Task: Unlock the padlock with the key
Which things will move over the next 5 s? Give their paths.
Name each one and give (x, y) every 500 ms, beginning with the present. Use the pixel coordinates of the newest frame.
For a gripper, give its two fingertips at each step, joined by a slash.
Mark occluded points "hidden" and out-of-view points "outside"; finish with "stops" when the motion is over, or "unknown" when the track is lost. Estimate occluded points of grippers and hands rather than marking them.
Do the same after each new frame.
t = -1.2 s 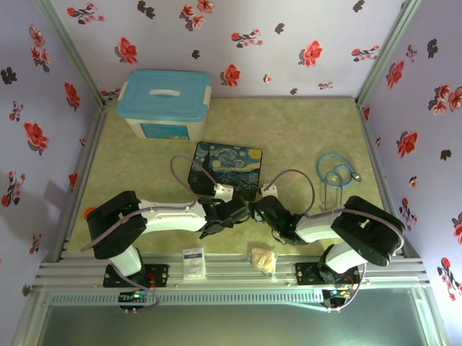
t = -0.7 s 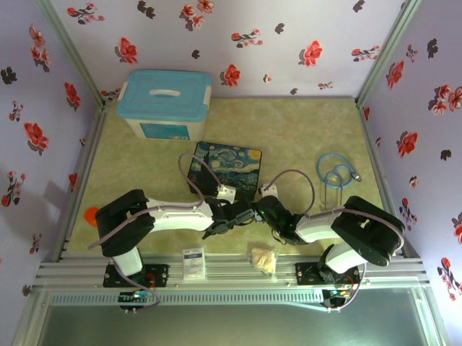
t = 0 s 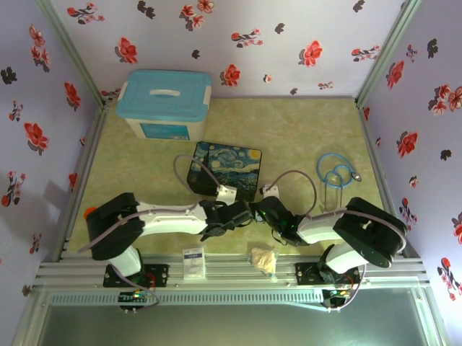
Starry Night tin box: (224, 171) (224, 171) (224, 171) (224, 171) (224, 171) (225, 170) (225, 170) (228, 168) (234, 168) (235, 165) (235, 163)
brass padlock: hidden (220, 206) (220, 206) (219, 206) (218, 206) (220, 206) (222, 206) (227, 203) (230, 199) (233, 195) (237, 191)
small metal key: hidden hidden (219, 218) (217, 218) (215, 218) (217, 218) (221, 218) (223, 216) (222, 208) (225, 205) (227, 200)
robot's left gripper: (218, 209)/(229, 212) (200, 199)/(224, 201) (178, 188)/(199, 183) (181, 196)/(202, 189) (182, 195)/(202, 189) (183, 197)/(203, 190) (180, 187)/(202, 181) (185, 176)/(207, 173) (195, 170)/(210, 170) stops
robot's right gripper: (253, 203)/(263, 201) (249, 204)/(270, 201) (228, 208)/(241, 204) (220, 209)/(229, 206) (216, 210)/(226, 207) (217, 209)/(222, 207) (223, 208)/(224, 207) (227, 205)/(228, 206) (228, 201)/(229, 202) (233, 197)/(234, 198) (235, 194)/(236, 195)

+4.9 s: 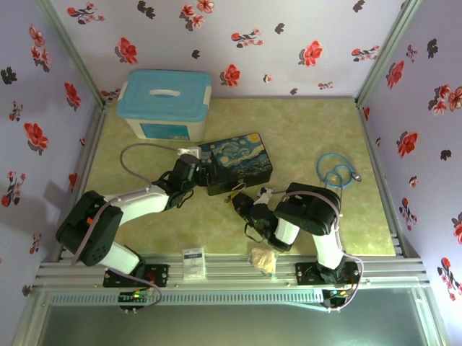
brass padlock: (236, 192) (239, 188) (243, 186) (247, 186) (255, 191) (264, 198) (271, 201) (277, 203) (284, 205) stops
small metal key: (227, 200) (230, 197) (235, 194) (239, 193) (248, 200) (257, 207) (266, 211) (274, 212) (282, 214) stops
robot's left gripper: (198, 169)/(211, 168) (198, 169)/(211, 168) (199, 169)/(211, 168) (199, 168)/(211, 168) (198, 165)/(211, 164) (194, 159)/(209, 159) (189, 152)/(207, 152) (185, 150)/(205, 151) (174, 162)/(196, 162) (125, 169)/(152, 165) (116, 170)/(141, 164)
robot's right gripper: (235, 194)/(236, 195) (237, 191)/(238, 192) (242, 189)/(242, 190) (245, 186)/(246, 187) (251, 196)/(252, 197) (260, 201)/(261, 202) (273, 205)/(274, 206) (280, 206)/(284, 207) (282, 203)/(295, 206) (305, 164)/(332, 167) (318, 167)/(343, 174)

